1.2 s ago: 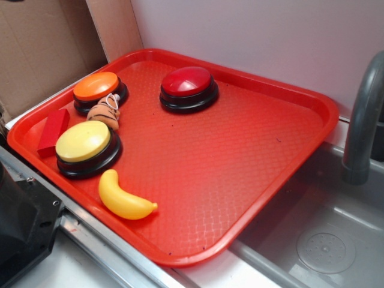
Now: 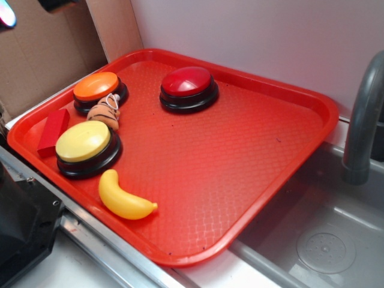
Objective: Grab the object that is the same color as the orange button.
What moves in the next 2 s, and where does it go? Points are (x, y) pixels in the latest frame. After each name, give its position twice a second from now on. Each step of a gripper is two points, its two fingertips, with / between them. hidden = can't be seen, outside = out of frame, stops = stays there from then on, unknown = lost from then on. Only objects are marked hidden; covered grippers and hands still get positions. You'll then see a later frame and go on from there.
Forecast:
orange striped plush toy: (104, 115) (104, 115) (104, 111) (105, 108) (106, 104)
robot's right gripper: (20, 32)/(69, 11) (55, 73)/(100, 52) (80, 106)/(122, 92) (94, 123)/(133, 112) (101, 120)/(129, 113)

